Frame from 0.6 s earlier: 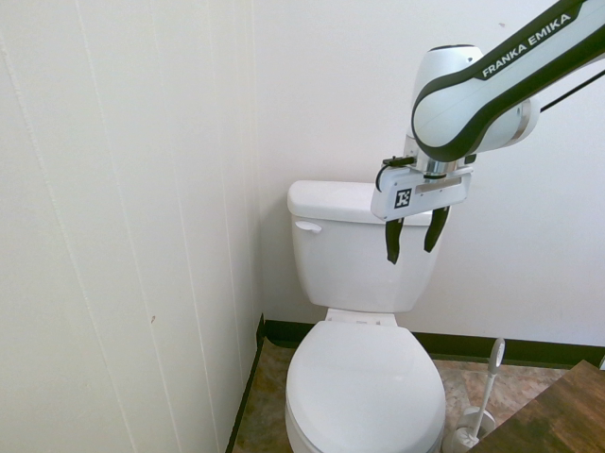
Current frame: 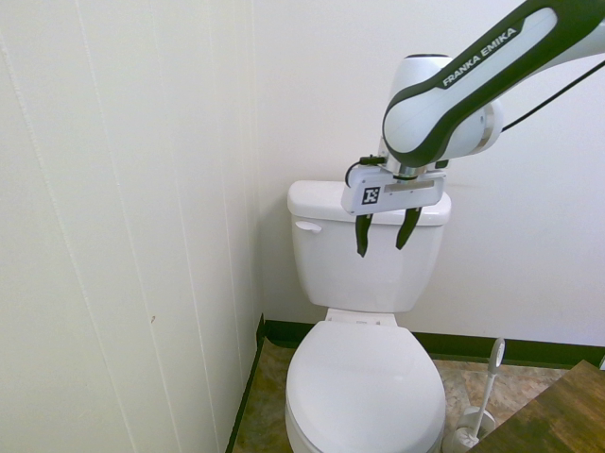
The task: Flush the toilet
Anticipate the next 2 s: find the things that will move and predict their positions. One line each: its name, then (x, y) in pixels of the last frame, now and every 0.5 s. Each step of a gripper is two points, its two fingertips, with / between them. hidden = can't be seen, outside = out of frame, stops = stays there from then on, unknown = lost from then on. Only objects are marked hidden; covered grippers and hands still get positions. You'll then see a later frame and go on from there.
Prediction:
black two-finger gripper: (362, 256)/(399, 248) (316, 232)/(352, 229) (297, 225)/(332, 224) (299, 224)/(319, 223) (301, 222)/(308, 222)

